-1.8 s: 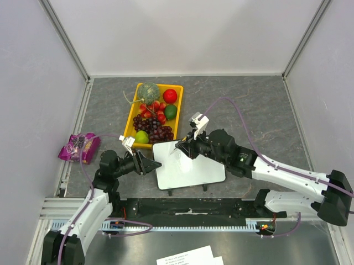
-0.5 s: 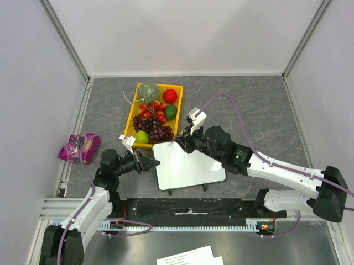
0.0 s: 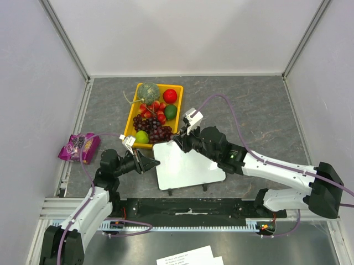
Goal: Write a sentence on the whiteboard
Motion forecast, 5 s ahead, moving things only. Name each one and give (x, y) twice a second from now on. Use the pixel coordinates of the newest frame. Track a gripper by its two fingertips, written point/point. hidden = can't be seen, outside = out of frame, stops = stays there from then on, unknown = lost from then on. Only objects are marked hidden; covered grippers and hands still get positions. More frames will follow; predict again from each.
robot's right gripper: (172, 136)/(174, 135) (172, 135)/(173, 134) (171, 136)/(173, 135) (170, 143)/(172, 142) (173, 140)/(174, 139) (177, 135)/(178, 134) (174, 136)/(176, 135) (172, 139)/(173, 138) (173, 140)/(175, 139) (178, 142)/(180, 141) (178, 139)/(179, 138)

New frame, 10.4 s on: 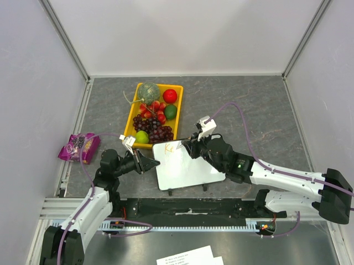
robot's right gripper: (183, 140)/(185, 139) (186, 138)/(188, 137) (184, 137)/(185, 136) (182, 139)/(184, 138) (184, 142)/(186, 141) (188, 140)/(189, 140) (188, 138)/(190, 138) (188, 137)/(190, 137) (189, 138)/(190, 137) (189, 144)/(191, 143) (189, 147)/(190, 146)

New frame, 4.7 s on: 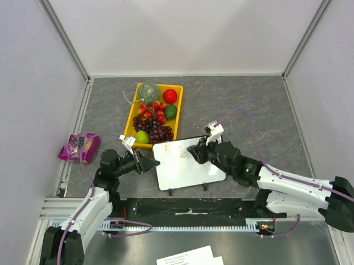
orange whiteboard marker: (189, 150) (189, 144) (189, 140) (190, 139) (192, 139) (192, 141) (191, 142) (205, 136) (208, 137) stops
robot's right gripper: (189, 147)/(190, 146) (188, 142)/(190, 141) (188, 138)/(190, 137) (189, 137)/(190, 136) (192, 136)/(194, 135) (192, 139)/(193, 138) (190, 139)/(191, 139) (203, 133)/(205, 133) (206, 136)/(207, 135) stops

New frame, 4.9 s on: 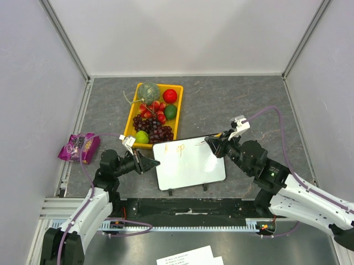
orange whiteboard marker: (209, 139) (209, 139) (209, 139) (204, 139) stops
robot's right gripper: (206, 137)/(208, 137) (206, 138)/(208, 137) (207, 137)/(208, 137) (201, 138)/(203, 137) (202, 135)/(203, 135) (201, 135)/(203, 134) (199, 137)/(201, 136) (201, 138)/(203, 138) stops

